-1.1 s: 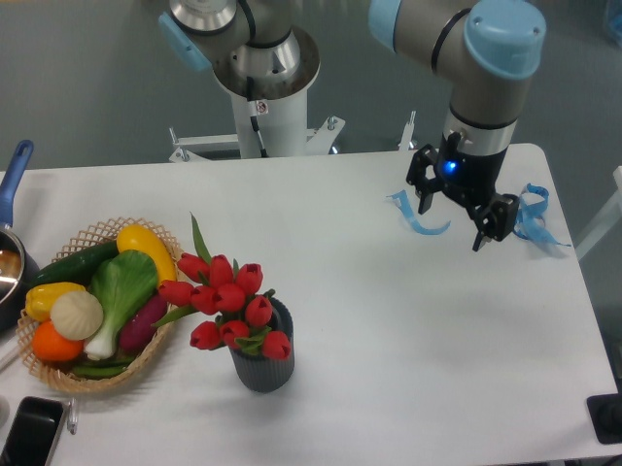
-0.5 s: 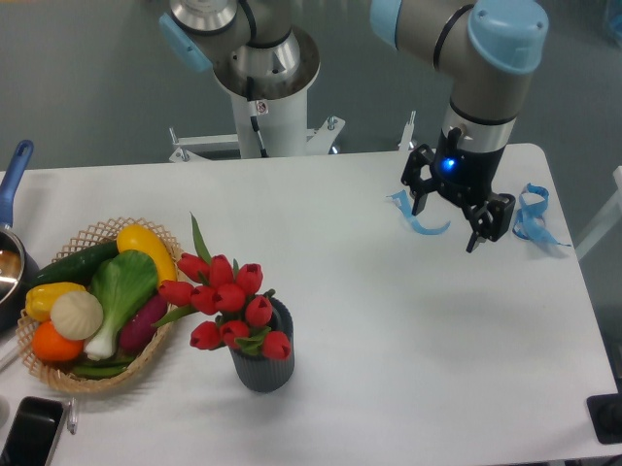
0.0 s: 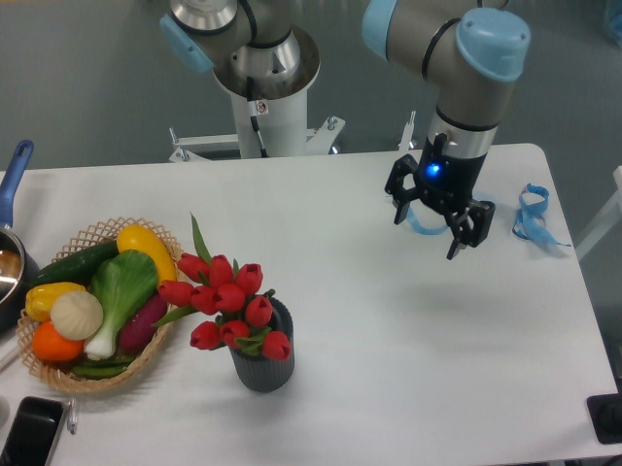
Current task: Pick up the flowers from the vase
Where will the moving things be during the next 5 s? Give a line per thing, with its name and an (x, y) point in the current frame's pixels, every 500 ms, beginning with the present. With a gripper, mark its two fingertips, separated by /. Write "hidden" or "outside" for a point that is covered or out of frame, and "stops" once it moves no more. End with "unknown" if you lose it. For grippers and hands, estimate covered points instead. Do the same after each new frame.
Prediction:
red tulip bouquet: (227, 304) (227, 304) (227, 304) (227, 304) (227, 304) (227, 304) (227, 306) (226, 310) (223, 314) (217, 309) (205, 295)
gripper: (451, 253)/(402, 221) (423, 264)/(375, 232) (364, 277)/(314, 242) (313, 295)/(269, 257) (293, 314)/(249, 273) (285, 324)/(241, 281) (277, 339)/(234, 295) (275, 342)/(233, 297) (260, 336)/(236, 310) (262, 331)/(238, 305) (252, 316)/(228, 292)

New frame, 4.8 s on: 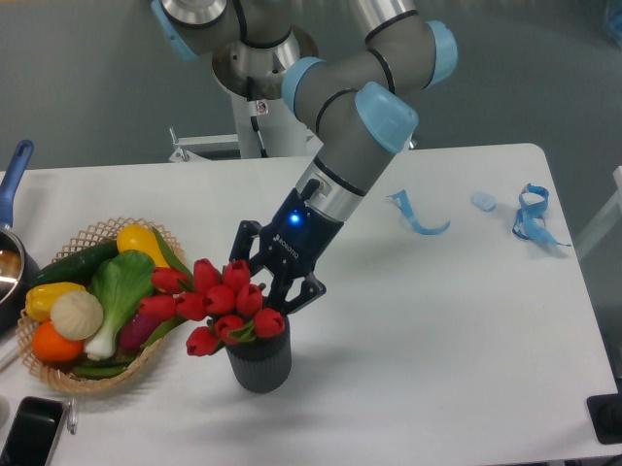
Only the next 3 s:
red tulip bouquet: (212, 303) (196, 285) (186, 261) (183, 234) (179, 215) (176, 194) (234, 184)
gripper: (255, 323)/(231, 298) (243, 307)/(221, 283) (232, 284)/(208, 260) (232, 262)/(207, 237) (227, 247)/(204, 224) (215, 230)/(192, 207) (249, 212)/(223, 190)

